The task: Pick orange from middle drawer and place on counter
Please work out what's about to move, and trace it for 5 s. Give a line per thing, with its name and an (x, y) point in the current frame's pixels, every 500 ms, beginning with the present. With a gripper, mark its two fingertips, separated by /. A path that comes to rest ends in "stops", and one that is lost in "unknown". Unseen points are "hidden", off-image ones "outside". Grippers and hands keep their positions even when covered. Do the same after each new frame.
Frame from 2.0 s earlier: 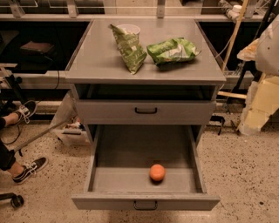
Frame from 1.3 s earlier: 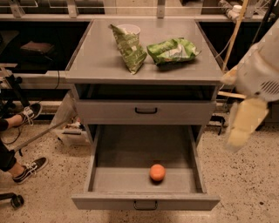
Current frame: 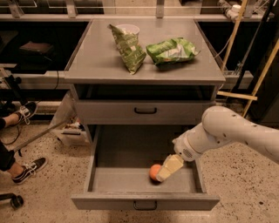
robot gripper: (159, 179)/(173, 142) (158, 175)/(173, 138) (157, 169)/(173, 136) (163, 156)/(181, 130) (158, 159)/(177, 133) (150, 162)/(169, 138) (144, 159)/(164, 139) (146, 160)/(166, 140) (151, 165)/(172, 145) (152, 173)/(170, 151) (154, 182)/(169, 156)

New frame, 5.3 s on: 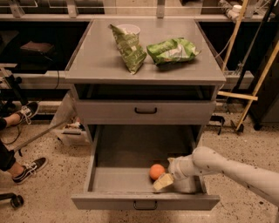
orange: (157, 172) (157, 172) (157, 172) (158, 172) (158, 172) (156, 174) (155, 175) (155, 176) (162, 162) (171, 148) (174, 147)
robot gripper: (155, 188)/(168, 160) (151, 191)/(164, 164) (151, 187)/(164, 163) (152, 187)/(165, 163) (151, 185)/(165, 165) (151, 180)/(159, 168) (151, 179)/(156, 169) (150, 180)/(156, 170) (157, 168)/(163, 156) (166, 155)/(173, 141) (168, 155)/(176, 140)

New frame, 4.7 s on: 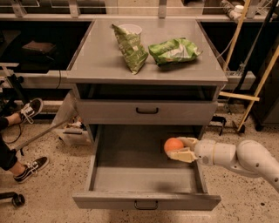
orange: (174, 147) (178, 139) (191, 116) (208, 78) (218, 42) (216, 19) (196, 20) (196, 40) (198, 55) stops
robot gripper: (169, 155)/(176, 140) (172, 147)/(180, 132) (184, 122)/(194, 108) (199, 85)/(213, 69) (206, 50)/(223, 33) (203, 27)/(221, 10) (185, 26)/(201, 13) (186, 45)/(200, 34) (189, 59)/(202, 49) stops

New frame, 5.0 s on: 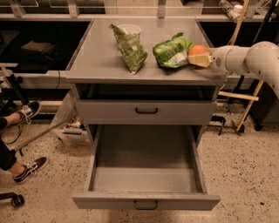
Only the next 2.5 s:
orange: (199, 55) (200, 55) (204, 54) (207, 55) (206, 56) (206, 57)
robot gripper: (189, 59)/(202, 49) (190, 59)/(202, 49) (187, 62)/(198, 50) (187, 64)/(198, 51) (216, 62)/(227, 51) (242, 60)/(253, 52)

